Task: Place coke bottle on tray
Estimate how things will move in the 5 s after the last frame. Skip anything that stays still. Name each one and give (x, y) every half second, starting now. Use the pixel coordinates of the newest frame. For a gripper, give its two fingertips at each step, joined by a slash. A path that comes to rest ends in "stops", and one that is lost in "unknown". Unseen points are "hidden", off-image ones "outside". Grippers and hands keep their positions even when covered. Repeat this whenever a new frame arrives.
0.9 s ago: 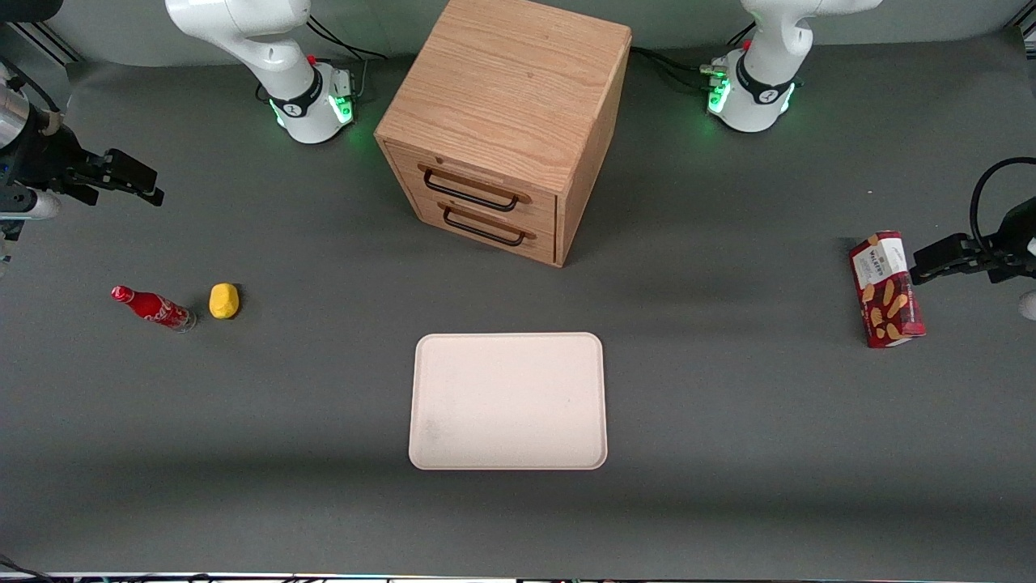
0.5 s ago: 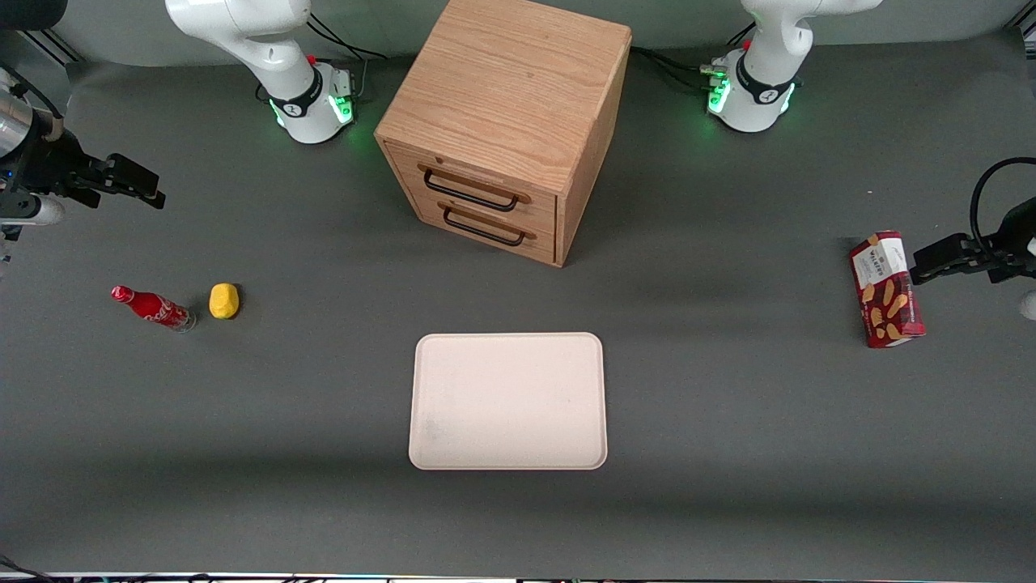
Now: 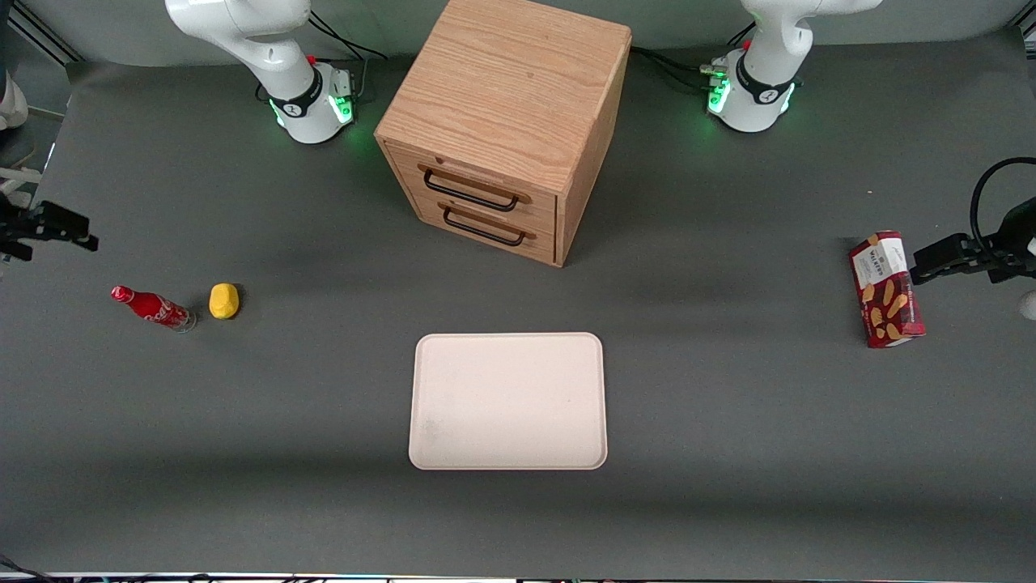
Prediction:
red coke bottle: (157, 309) (157, 309) (157, 309) (157, 309) (157, 309) (157, 309) (157, 309) (163, 310) (169, 311) (177, 313) (289, 338)
gripper: (34, 256)/(94, 247) (54, 296)/(109, 286) (90, 299)/(139, 288) (109, 309)/(155, 295) (106, 305)/(151, 290) (115, 304)/(148, 293) (126, 302)/(143, 296) (126, 302)/(142, 297) (101, 314)/(120, 307) (137, 300)/(159, 295) (251, 326)/(273, 322)

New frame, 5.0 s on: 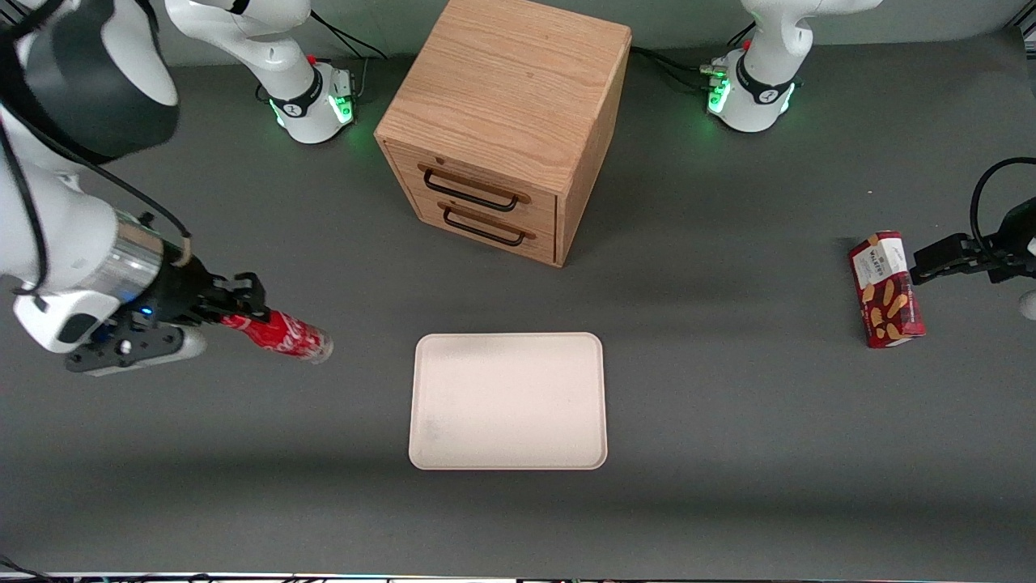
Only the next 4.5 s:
red coke bottle: (283, 335) (361, 378) (398, 402) (421, 419) (424, 425) (429, 428) (434, 428) stops
gripper: (244, 322)/(266, 318) (334, 370)/(355, 364) (383, 402)/(403, 396) (389, 410)/(408, 404) (396, 419)/(414, 413) (402, 421)/(419, 415) (401, 424)/(426, 416) (390, 431)/(437, 416) (360, 422)/(414, 413) (169, 336)/(226, 343)

